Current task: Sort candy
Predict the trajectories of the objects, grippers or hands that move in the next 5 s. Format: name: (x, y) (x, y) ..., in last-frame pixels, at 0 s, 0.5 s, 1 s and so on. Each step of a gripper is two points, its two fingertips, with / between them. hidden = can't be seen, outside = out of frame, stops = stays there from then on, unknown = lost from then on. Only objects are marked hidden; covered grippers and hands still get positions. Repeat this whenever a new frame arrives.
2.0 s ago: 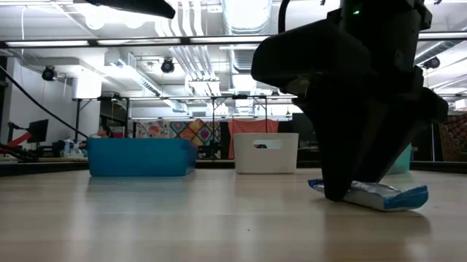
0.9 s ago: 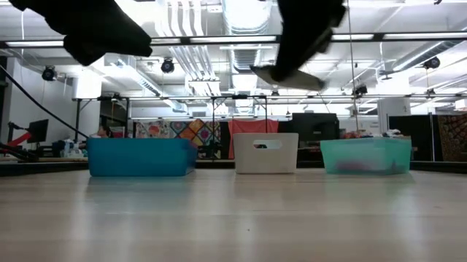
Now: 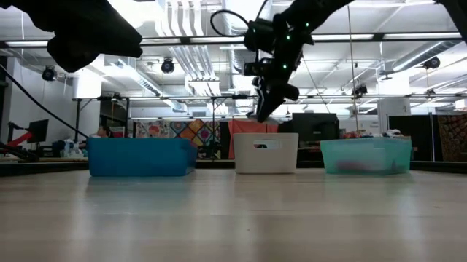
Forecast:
blue and silver wrapped bar: (261, 119) (261, 135) hidden hidden hidden hidden hidden hidden hidden hidden hidden
robot's left gripper: (140, 50)/(139, 42) (139, 52)/(139, 44) (141, 52)/(140, 44) (146, 49)/(146, 43) (152, 44)/(153, 39) (158, 32)/(158, 28) (169, 40)/(170, 37) (181, 51)/(181, 51) (194, 39)/(192, 38) (184, 8)/(179, 5) outside
robot's right gripper: (259, 120)/(258, 119) (253, 132)/(252, 131) (253, 134)/(252, 131) (266, 93)/(270, 98) (317, 57)/(315, 68) outside/(452, 74) outside outside outside outside outside

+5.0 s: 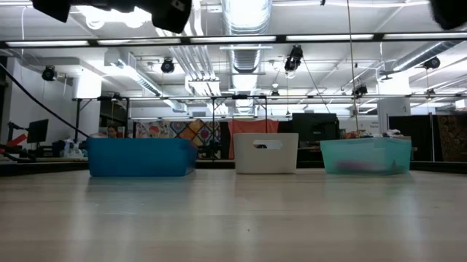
red-brown candy packet: hidden (337, 75) (293, 80) (282, 82) (280, 82) (247, 84) (213, 86) (180, 97) (156, 132) hidden hidden
robot's left gripper: outside (219, 11)/outside (235, 35)/(233, 20) (242, 63)/(249, 48) (257, 64)/(263, 49) (260, 52)/(260, 52) (239, 61)/(239, 61) (176, 79)/(176, 79) (163, 119)/(163, 119) (158, 133)/(160, 132) (156, 123)/(162, 121)
robot's right gripper: outside (344, 85)/(344, 84) (292, 89)/(293, 87) (288, 90)/(288, 89) (287, 90)/(287, 88) (285, 92)/(287, 88) (280, 61)/(286, 59) (276, 59)/(282, 56) (276, 59)/(282, 56) (277, 60)/(283, 58) (299, 74)/(304, 74)

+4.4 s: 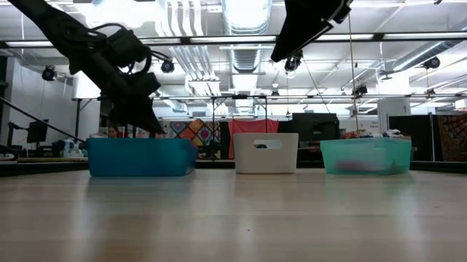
robot's left gripper: (158, 132)/(159, 131) (156, 126)/(161, 124) (172, 108)/(175, 103) (183, 49)/(184, 42) (183, 30)/(183, 21) (183, 31)/(182, 22) (182, 40)/(182, 32) stops
robot's right gripper: (277, 60)/(283, 58) (286, 67)/(291, 67) (415, 85)/(409, 89) outside outside outside outside outside outside outside outside

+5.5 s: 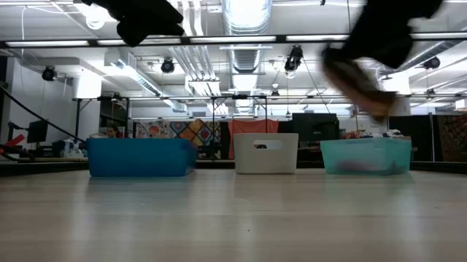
red-brown candy packet: (356, 84) (228, 70) (205, 77) (208, 128) (210, 170) (210, 170) (210, 170) (210, 170) (210, 170) (207, 171) (208, 173)
robot's left gripper: (182, 32)/(181, 23) (162, 7)/outside outside outside (132, 3)/outside (133, 10)/(130, 2) (131, 9)/(128, 1) (130, 14)/(126, 7) (126, 20)/(123, 14) (127, 20)/(123, 14) (127, 24)/(124, 17)
robot's right gripper: (344, 61)/(344, 62) (230, 52)/(230, 53) (208, 64)/(208, 64) (177, 94)/(177, 94) (187, 109)/(187, 109) (212, 124)/(213, 124) (216, 126)/(216, 126) (213, 154)/(213, 154) (208, 156)/(208, 156) (202, 170)/(202, 170) (216, 161)/(216, 161)

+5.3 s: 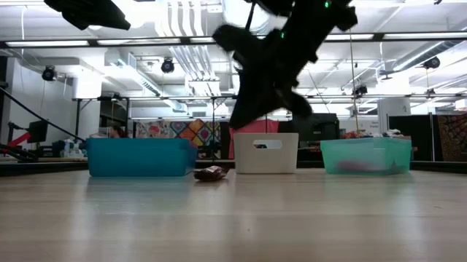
red-brown candy packet: (211, 174) (211, 174) (211, 174) (211, 174) (211, 174) (207, 173) (203, 166) (197, 138) (186, 102) (170, 103) (160, 119)
robot's left gripper: (128, 25)/(124, 19) (126, 21)/(122, 15) (102, 1)/outside outside outside outside outside outside outside outside outside
robot's right gripper: (233, 128)/(234, 128) (242, 123)/(243, 123) (222, 134)/(237, 138) (202, 162)/(223, 165) (204, 167)/(223, 169) (201, 174)/(219, 176) (203, 173)/(210, 174) (201, 132)/(206, 133) (195, 105)/(199, 106) (171, 102)/(174, 101) (161, 118)/(166, 117)

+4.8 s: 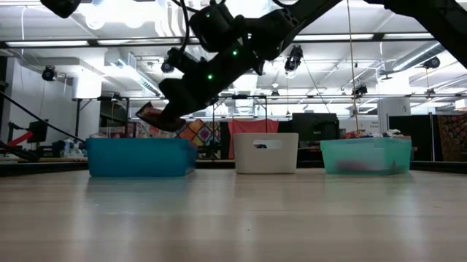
robot's left gripper: outside outside outside outside (132, 29)/(132, 29) (108, 34)/(107, 34) (104, 47)/(104, 47) (109, 68)/(108, 68) (110, 77)/(110, 77) (110, 81)/(110, 81) (110, 81)/(110, 81)
robot's right gripper: (163, 116)/(167, 115) (162, 115)/(170, 113) (177, 71)/(181, 73) (274, 33)/(271, 39) (333, 31)/(329, 36) (366, 39)/(362, 43) (372, 61)/(368, 62) (372, 72)/(368, 75) stops

